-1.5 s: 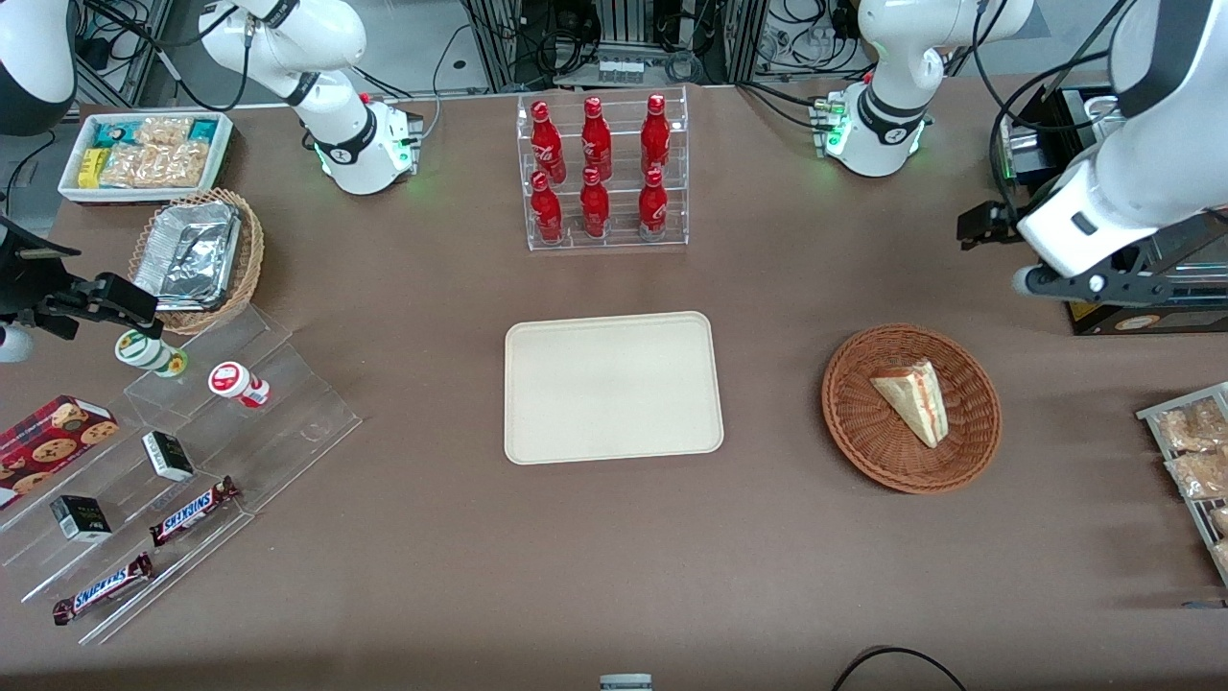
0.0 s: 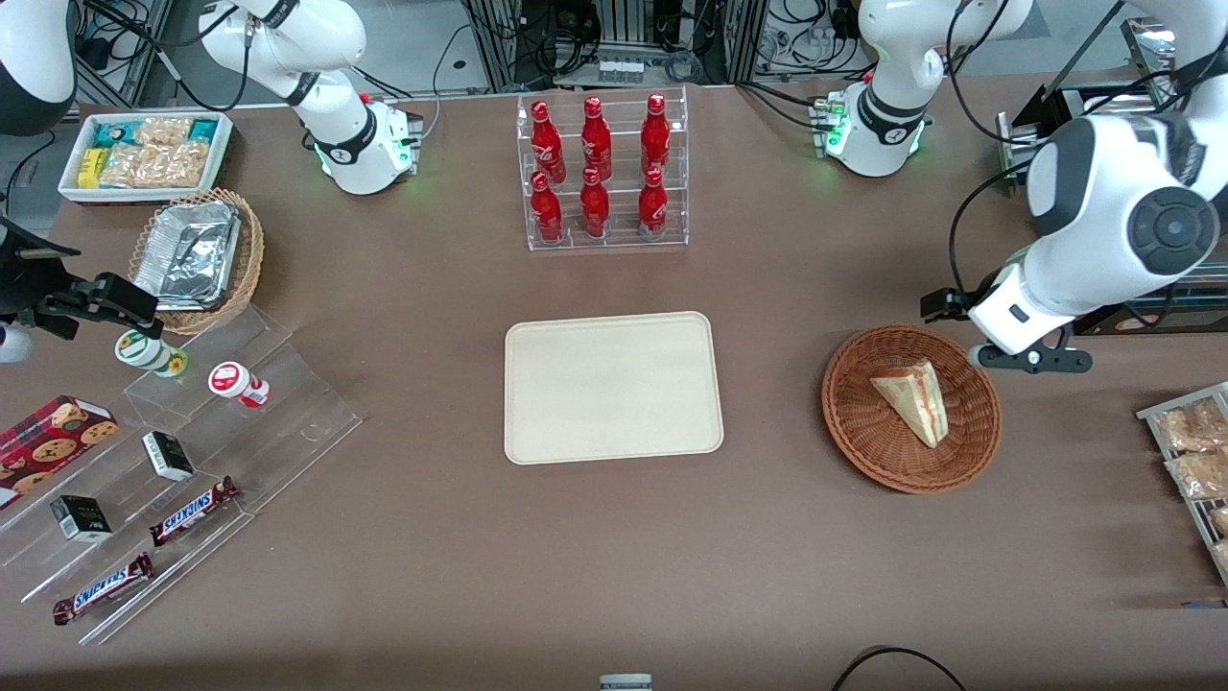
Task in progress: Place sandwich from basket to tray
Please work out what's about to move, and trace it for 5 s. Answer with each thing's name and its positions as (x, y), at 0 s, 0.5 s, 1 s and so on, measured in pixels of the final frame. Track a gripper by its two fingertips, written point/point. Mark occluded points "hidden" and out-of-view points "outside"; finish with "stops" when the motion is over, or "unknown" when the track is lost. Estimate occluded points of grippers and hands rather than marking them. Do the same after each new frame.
triangular sandwich: (913, 399) (913, 399) (913, 399) (913, 399) (911, 392) (909, 385) (897, 378) (798, 377) (700, 376) (656, 387) (620, 397)
right gripper: (969, 355)/(1004, 355) (951, 373)/(984, 366) (933, 390)/(964, 377) (915, 407)/(946, 387) (910, 399)/(938, 382) (906, 392)/(931, 376) (891, 385)/(914, 371) (790, 382)/(813, 374) (688, 378)/(711, 378) (645, 389)/(669, 389) (608, 399)/(633, 399)

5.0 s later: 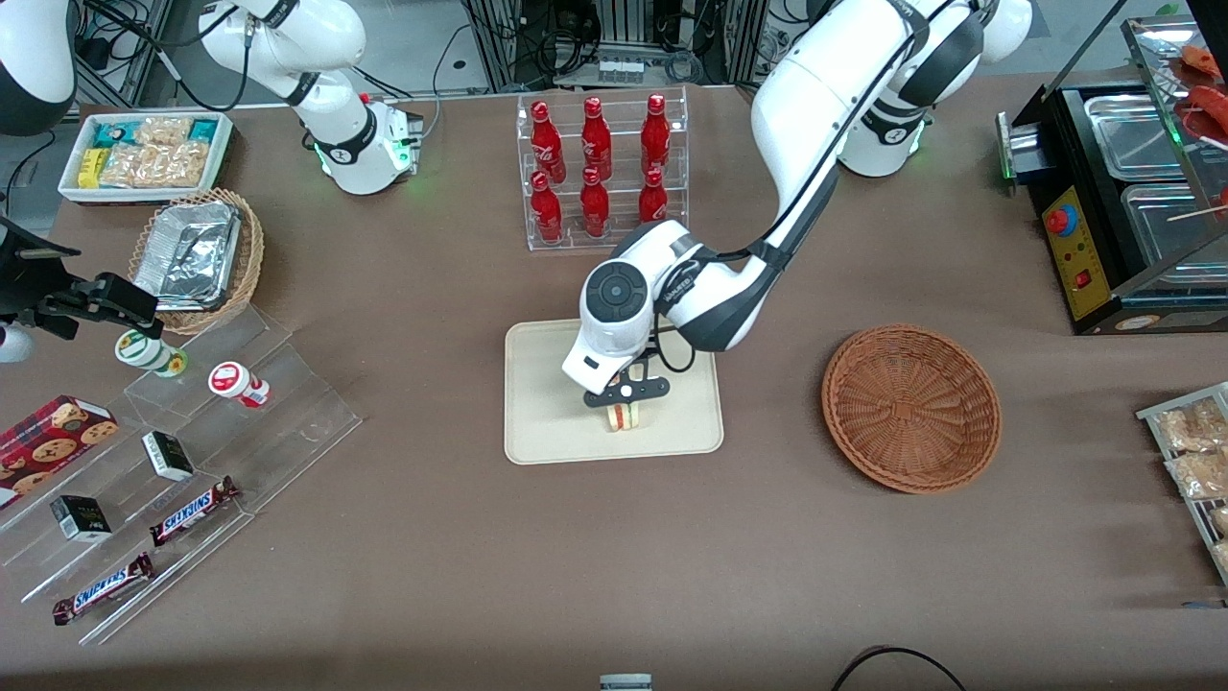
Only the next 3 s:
right gripper: (608, 399)/(633, 399) (606, 396)/(635, 396) (603, 393)/(637, 393) (606, 389)/(644, 389) (712, 375)/(749, 375) (817, 362)/(854, 362) (911, 349)/(948, 349)

